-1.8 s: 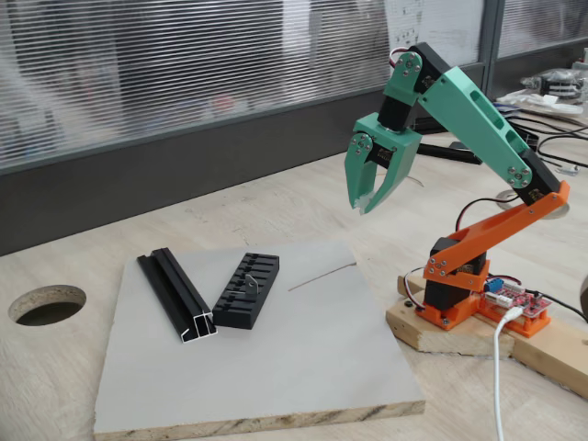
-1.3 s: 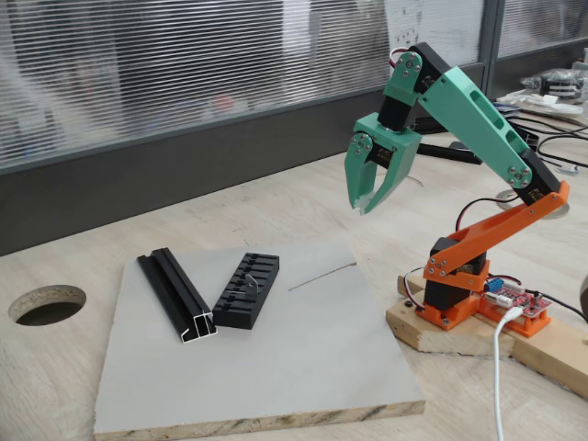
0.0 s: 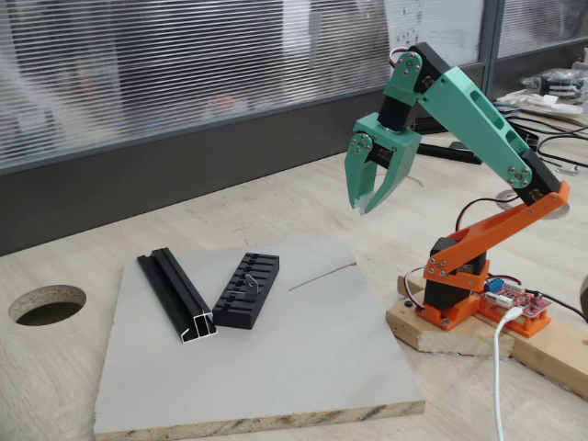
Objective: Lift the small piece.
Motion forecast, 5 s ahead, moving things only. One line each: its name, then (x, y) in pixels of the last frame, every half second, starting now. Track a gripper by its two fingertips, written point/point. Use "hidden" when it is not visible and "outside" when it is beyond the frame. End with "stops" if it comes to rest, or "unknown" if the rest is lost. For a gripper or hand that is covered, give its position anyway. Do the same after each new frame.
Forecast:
gripper: (371, 224)/(370, 223) (371, 224)/(370, 223) (371, 224)/(370, 223) (371, 224)/(370, 223) (371, 224)/(370, 223) (371, 224)/(370, 223) (371, 224)/(370, 223) (371, 224)/(370, 223) (371, 224)/(370, 223) (371, 224)/(370, 223) (359, 236)/(358, 235)

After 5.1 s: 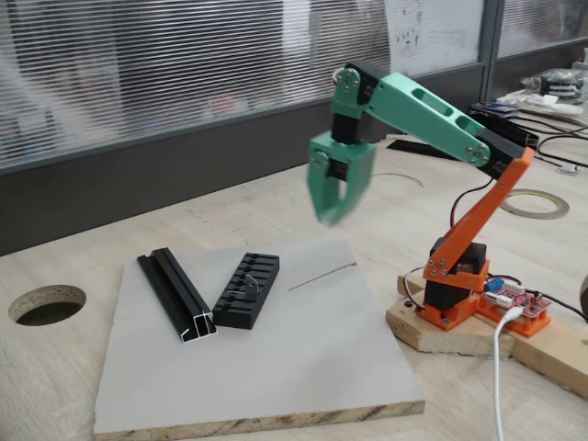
gripper: (334, 235)/(333, 234) (245, 257)/(244, 257) (229, 267)/(229, 266) (226, 266)/(227, 265) (226, 266)/(227, 265) (226, 266)/(227, 265) (226, 267)/(232, 262) (248, 294)/(260, 280) (244, 303)/(254, 288) (233, 301)/(243, 287) (240, 318)/(250, 303)

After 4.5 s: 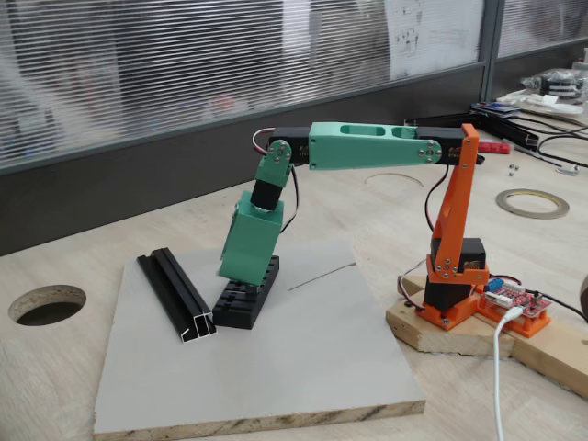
small metal bracket: (249, 286) hidden hidden hidden hidden hidden hidden hidden (227, 274) (228, 228) (264, 239)
gripper: (233, 301)/(243, 287) (240, 318)/(250, 303) (243, 309)/(255, 295) (243, 309)/(255, 294) (242, 312)/(253, 297) (241, 315)/(252, 300) (241, 314)/(242, 312) (241, 313)/(241, 313) (225, 273)/(225, 273) (221, 226)/(221, 226) (265, 247)/(265, 247)

